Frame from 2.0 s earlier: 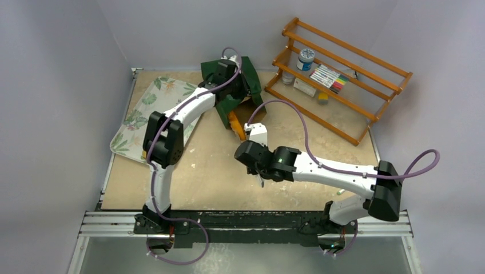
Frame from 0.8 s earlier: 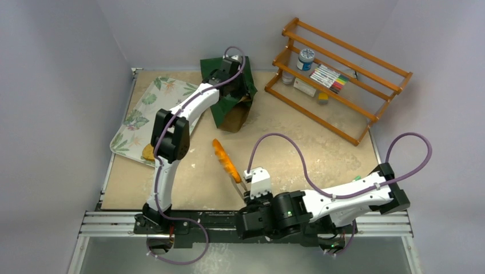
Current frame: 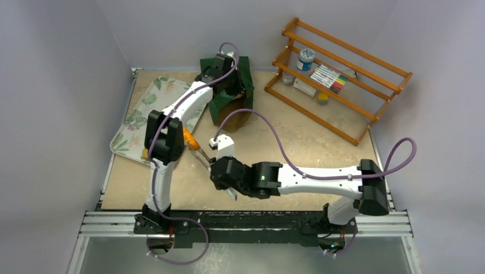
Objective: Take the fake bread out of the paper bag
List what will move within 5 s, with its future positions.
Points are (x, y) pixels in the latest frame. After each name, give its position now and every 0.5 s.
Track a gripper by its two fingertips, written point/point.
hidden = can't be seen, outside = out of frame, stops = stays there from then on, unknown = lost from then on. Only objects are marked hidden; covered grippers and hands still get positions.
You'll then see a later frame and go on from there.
orange baguette: (184, 132) (169, 137) (164, 134) (159, 131) (158, 130) (159, 129) (160, 128) (158, 127) stops
metal tongs: (212, 170) (199, 161) (194, 155) (190, 149) (191, 147) (195, 148) (198, 149) (194, 152) (198, 151) (213, 150) (231, 150)
robot's left gripper: (246, 91)/(246, 91) (241, 89)/(241, 89) (237, 87)/(237, 87) (236, 86)/(236, 86) (236, 86)/(236, 86) (236, 86)/(236, 86) (237, 86)/(237, 86) (237, 86)/(237, 86) (237, 86)/(237, 86) (238, 86)/(238, 86) (244, 85)/(244, 85)
robot's right gripper: (212, 177)/(216, 175) (200, 168)/(204, 166) (191, 154)/(195, 152) (190, 156)/(194, 153) (189, 155)/(196, 151) (196, 156)/(203, 152) (198, 155)/(205, 151) (195, 158)/(202, 154) (199, 158)/(206, 154) (211, 157)/(218, 154) (231, 155)/(238, 153)

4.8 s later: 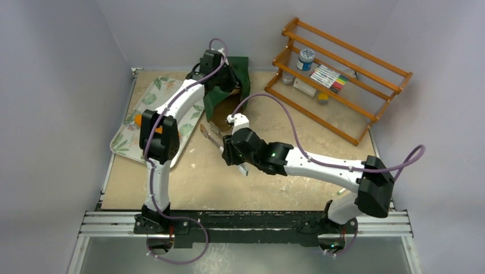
green paper bag: (226, 91) (227, 91) (229, 91) (231, 92) stops
brown bread slice: hidden hidden hidden hidden hidden hidden hidden hidden (251, 92) (248, 100) (237, 115)
metal tongs: (224, 150) (241, 149) (246, 139) (248, 121) (248, 110) (244, 106) (242, 102) (247, 104) (254, 112) (255, 127) (250, 145)
robot's left gripper: (243, 86)/(243, 86) (245, 85)/(245, 85) (250, 86)/(250, 86) (253, 87)/(253, 87) (254, 89)/(254, 89) (255, 90)/(255, 90) (252, 87)/(252, 87) (254, 87)/(254, 87) (261, 75)/(261, 75) (260, 75)/(260, 75) (253, 86)/(253, 86)
robot's right gripper: (223, 155)/(230, 152) (240, 156)/(248, 154) (247, 146)/(255, 144) (247, 126)/(255, 125) (249, 115)/(256, 114) (247, 111)/(254, 110) (245, 107)/(250, 106) (250, 109)/(252, 109) (258, 118)/(261, 118) (251, 136)/(254, 136) (255, 147)/(259, 147)

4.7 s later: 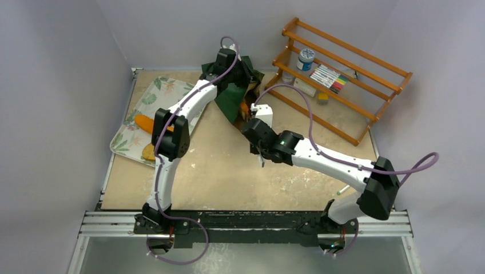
green paper bag: (235, 90) (232, 90) (230, 91) (225, 88) (223, 84) (222, 79) (222, 79) (222, 80) (224, 84) (233, 90) (233, 91)
brown bread slice: (245, 107) (230, 121) (213, 135) (184, 128) hidden hidden hidden hidden hidden (169, 99) (169, 99)
yellow bread wedge: hidden hidden (236, 99) (228, 94) (225, 90) (222, 87) (222, 87) (223, 87) (224, 90) (238, 97) (240, 98)
metal tongs: (254, 136) (246, 152) (236, 168) (209, 158) (195, 131) (190, 125) (189, 125) (193, 127) (210, 132) (236, 149) (248, 147)
robot's left gripper: (258, 79)/(258, 79) (252, 84)/(252, 84) (250, 86)/(250, 86) (243, 78)/(243, 78) (237, 71)/(237, 71) (234, 65)/(234, 65) (233, 64)/(233, 64) (233, 66)/(233, 66) (238, 69)/(238, 69) (252, 84)/(252, 84) (252, 89)/(252, 89)
robot's right gripper: (253, 143)/(256, 142) (254, 154)/(257, 154) (236, 175)/(240, 174) (209, 167)/(212, 166) (195, 136)/(198, 135) (189, 131)/(191, 130) (186, 130)/(192, 127) (195, 135)/(200, 133) (206, 140)/(210, 138) (236, 154)/(240, 153) (251, 161)/(255, 160)

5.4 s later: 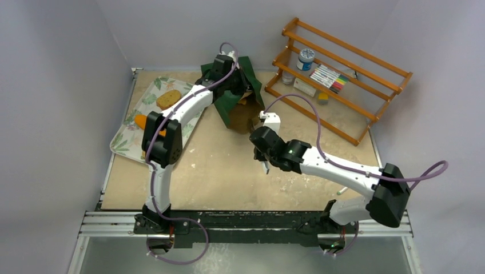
yellow bread wedge: (241, 99) (244, 100) hidden hidden hidden hidden hidden (250, 98) (249, 104) (248, 110) (247, 117)
metal tongs: (258, 145) (255, 130) (252, 123) (249, 118) (250, 118) (251, 117) (254, 118) (258, 123) (261, 134) (263, 145) (265, 154)
robot's right gripper: (255, 150)/(260, 150) (253, 136)/(260, 136) (250, 132)/(259, 131) (249, 126)/(258, 125) (249, 125)/(258, 123) (252, 123)/(253, 123) (257, 124)/(259, 124) (255, 129)/(257, 128) (258, 141)/(261, 141) (263, 151)/(266, 151) (265, 161)/(267, 161)

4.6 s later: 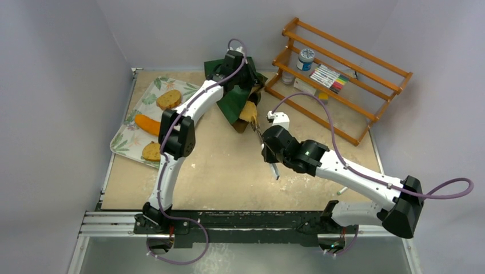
green paper bag: (236, 91) (232, 88) (230, 86) (229, 85) (228, 84) (228, 83) (227, 84) (227, 85) (228, 86) stops
yellow bread wedge: (248, 111) (247, 118) (238, 125) (216, 131) (190, 133) (182, 119) (176, 119) stops
metal tongs: (264, 147) (265, 155) (259, 163) (240, 167) (216, 166) (205, 148) (199, 141) (201, 140) (208, 143) (215, 146) (222, 149)
robot's left gripper: (260, 82)/(260, 82) (254, 78)/(254, 78) (250, 75)/(250, 75) (251, 76)/(251, 76) (247, 70)/(247, 70) (244, 70)/(244, 70) (242, 71)/(242, 71) (239, 70)/(239, 70) (240, 70)/(240, 70) (239, 70)/(239, 70) (243, 72)/(243, 72)
robot's right gripper: (263, 152)/(266, 152) (265, 162)/(268, 162) (262, 171)/(265, 170) (242, 176)/(245, 175) (217, 174)/(220, 173) (207, 153)/(209, 151) (201, 147)/(203, 146) (199, 142)/(201, 141) (200, 145)/(206, 142) (205, 142)/(211, 140) (215, 155)/(220, 152)

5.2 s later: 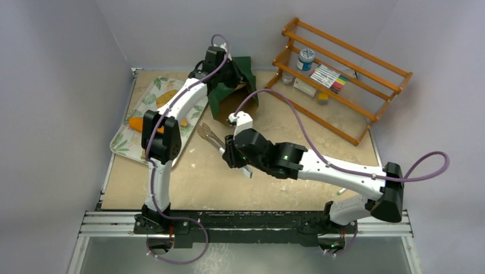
metal tongs: (225, 151) (244, 150) (251, 143) (246, 129) (239, 117) (238, 115) (237, 115) (235, 113) (242, 112) stops
robot's left gripper: (248, 80)/(248, 80) (249, 84)/(249, 84) (251, 83)/(251, 83) (257, 84)/(257, 84) (256, 79)/(256, 79) (258, 82)/(258, 82) (256, 80)/(256, 80) stops
robot's right gripper: (224, 155)/(229, 153) (243, 159)/(249, 158) (249, 146)/(255, 146) (243, 125)/(248, 125) (237, 120)/(242, 120) (237, 121)/(242, 121) (237, 117)/(242, 118) (234, 117)/(239, 117) (242, 116)/(246, 117) (238, 115)/(243, 115) (236, 114)/(242, 115)

